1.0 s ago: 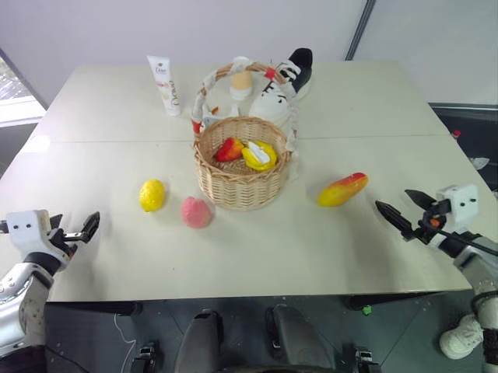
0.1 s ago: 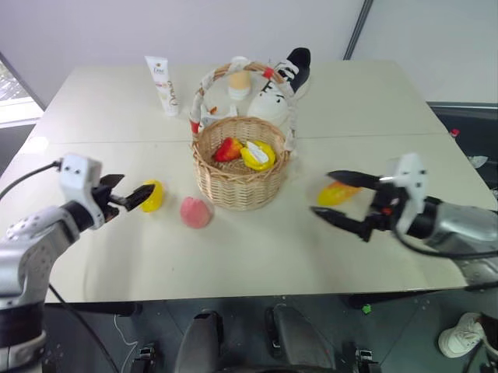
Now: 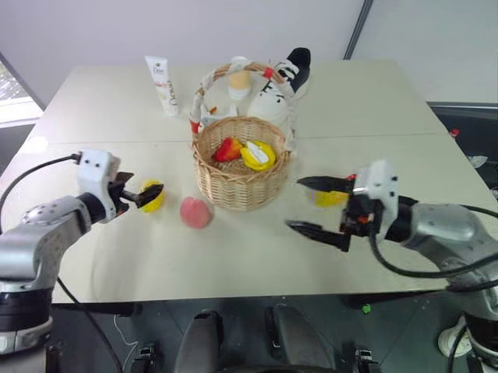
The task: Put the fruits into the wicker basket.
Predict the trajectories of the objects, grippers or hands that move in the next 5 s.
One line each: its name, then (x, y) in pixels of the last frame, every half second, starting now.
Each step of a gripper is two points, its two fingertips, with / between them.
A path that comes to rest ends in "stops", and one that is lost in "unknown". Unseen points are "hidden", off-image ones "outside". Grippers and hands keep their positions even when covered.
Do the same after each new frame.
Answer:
yellow lemon: (153, 195) (154, 194) (195, 142) (234, 165) (234, 165) (234, 165) (234, 165) (234, 165) hidden (229, 165) (229, 165)
pink peach: (196, 212) (196, 212) (205, 211) (199, 212) (199, 212) (200, 212) (207, 199) (239, 142) (233, 166) (261, 172) (261, 172)
long yellow-red mango: (342, 190) (342, 190) (354, 193) (348, 191) (347, 191) (347, 191) (347, 191) (347, 191) (347, 191) (342, 187) (297, 171)
wicker basket: (243, 149) (243, 149) (255, 149) (247, 150) (245, 150) stops
small red-yellow fruit: (230, 150) (230, 150) (240, 149) (233, 151) (232, 149) (234, 149) (235, 148) hidden (235, 148) stops
yellow fruit with white label: (259, 155) (259, 155) (269, 156) (265, 154) stops
left gripper: (134, 173)/(163, 185) (153, 186)/(170, 194) (189, 133)/(211, 148) (222, 114)/(247, 134) (201, 137)/(224, 159) (199, 174)/(218, 198) (202, 184)/(220, 205) (231, 127)/(254, 148) (234, 136)/(253, 170) (252, 179)/(265, 218) (195, 164)/(213, 193)
right gripper: (296, 181)/(285, 222) (278, 191)/(266, 235) (283, 182)/(270, 222) (282, 176)/(266, 217) (280, 178)/(265, 218) (275, 179)/(260, 220) (271, 178)/(257, 219) (275, 172)/(260, 212) (348, 169)/(331, 206) (340, 166)/(341, 198) (304, 153)/(300, 186)

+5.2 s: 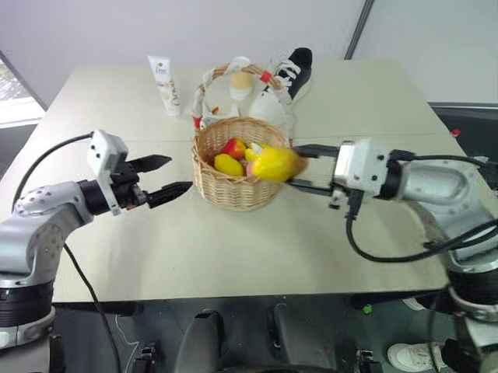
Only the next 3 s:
yellow lemon: (229, 165) (227, 166) (226, 166) (238, 160) (253, 152) (331, 134) (373, 132)
pink peach: (261, 172) hidden (258, 171) (274, 166) (293, 160) (370, 149) (409, 151)
long yellow-red mango: (279, 165) (229, 155) (221, 153) (237, 148) (255, 141) (343, 124) (388, 121)
wicker basket: (243, 149) (241, 149) (240, 149) (256, 144) (277, 138) (360, 124) (400, 124)
small red-yellow fruit: (233, 149) (233, 149) (233, 149) (248, 145) (266, 139) hidden hidden
yellow fruit with white label: (263, 156) (261, 156) (261, 156) (276, 151) (295, 145) (375, 138) (413, 142)
left gripper: (172, 159)/(193, 183) (177, 156)/(199, 182) (192, 159)/(214, 186) (205, 159)/(225, 186) (216, 159)/(235, 186) (217, 155)/(236, 180) (200, 156)/(220, 176)
right gripper: (289, 148)/(283, 182) (241, 119)/(227, 161) (278, 123)/(255, 160) (308, 125)/(290, 146) (324, 122)/(317, 124) (428, 122)/(407, 124) (472, 153)/(432, 159)

